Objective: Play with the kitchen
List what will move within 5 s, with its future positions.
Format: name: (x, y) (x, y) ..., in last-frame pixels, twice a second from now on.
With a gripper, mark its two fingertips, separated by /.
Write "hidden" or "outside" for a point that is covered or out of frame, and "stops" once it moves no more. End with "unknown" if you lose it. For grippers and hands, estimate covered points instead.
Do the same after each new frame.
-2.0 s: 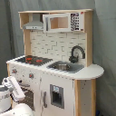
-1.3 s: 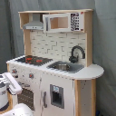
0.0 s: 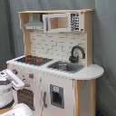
gripper: (18, 73)/(24, 79) (18, 72)/(25, 79) (23, 72)/(30, 79) (26, 73)/(34, 79) (31, 75)/(31, 76) (30, 78)/(30, 78) (27, 75)/(33, 81) (29, 73)/(33, 77) (32, 76)/(32, 76) stops

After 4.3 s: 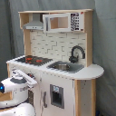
gripper: (32, 76)/(32, 76) (32, 76)/(32, 76) (32, 76)/(32, 76) (32, 76)/(32, 76) (32, 76)/(32, 76) (29, 76)/(36, 76) (29, 76)/(36, 77) (27, 75)/(34, 78) (24, 75)/(30, 78) (18, 72)/(25, 76) (13, 67)/(20, 72)

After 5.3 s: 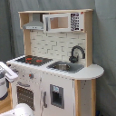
gripper: (11, 65)/(18, 71) (10, 64)/(17, 71) (9, 64)/(16, 71) (11, 66)/(16, 74) (12, 67)/(18, 76) (13, 68)/(18, 76) (16, 71)/(16, 72) (15, 71)/(15, 71) stops

